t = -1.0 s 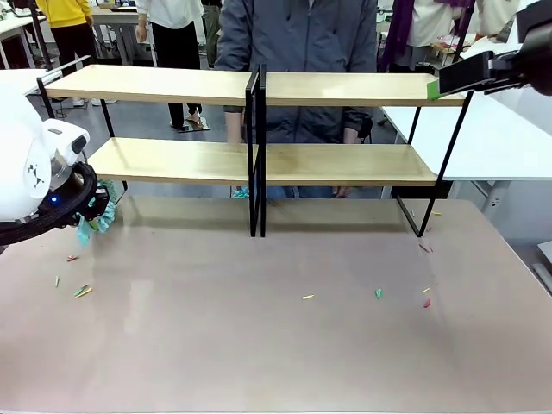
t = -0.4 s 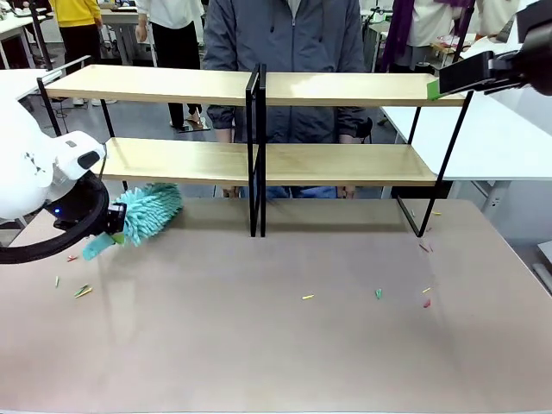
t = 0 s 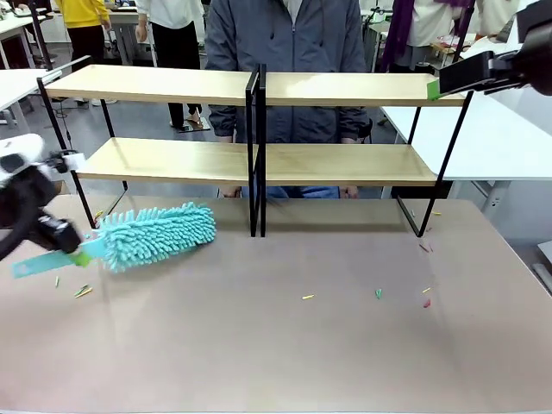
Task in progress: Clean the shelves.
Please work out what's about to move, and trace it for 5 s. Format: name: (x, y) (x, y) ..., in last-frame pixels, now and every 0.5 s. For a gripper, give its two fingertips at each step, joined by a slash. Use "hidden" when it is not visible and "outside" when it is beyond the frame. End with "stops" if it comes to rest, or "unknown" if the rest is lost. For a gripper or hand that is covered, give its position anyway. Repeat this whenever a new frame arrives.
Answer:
turquoise chenille duster: (131, 241) (86, 256) (7, 36) hidden hidden hidden hidden (28, 83) (105, 272) (119, 245) (129, 271)
robot's left gripper: (81, 264)/(77, 263) outside outside outside outside outside outside outside outside (13, 285)/(19, 279) (39, 261)/(43, 255)
robot's right gripper: (482, 92)/(431, 92) (482, 92)/(431, 92) (482, 92)/(431, 92) (482, 92)/(431, 93) (482, 92)/(431, 92) (482, 92)/(431, 92) (482, 99)/(432, 98) (489, 165)/(468, 132) (491, 209)/(482, 166) (484, 238)/(470, 196) (489, 231)/(475, 188)

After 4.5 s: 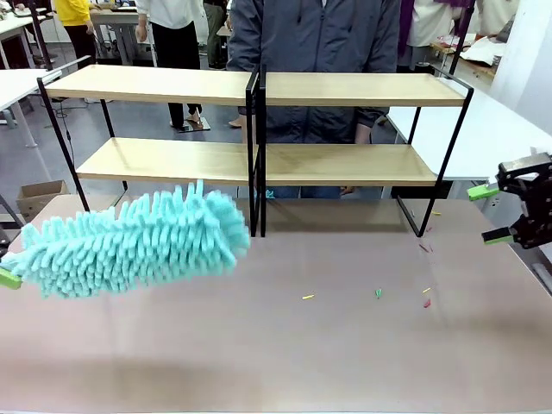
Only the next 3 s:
turquoise chenille duster: (119, 245) (129, 271) (139, 297) (136, 306) stops
robot's left gripper: (13, 285)/(19, 279) (39, 261)/(43, 255) (58, 265)/(73, 230) (33, 209)/(33, 200) (10, 174)/outside (7, 161)/outside (10, 168)/outside
robot's right gripper: (484, 238)/(470, 196) (489, 231)/(475, 188) (489, 232)/(475, 189) (489, 229)/(476, 186) (487, 203)/(485, 154) (482, 209)/(481, 160) (486, 208)/(485, 158)

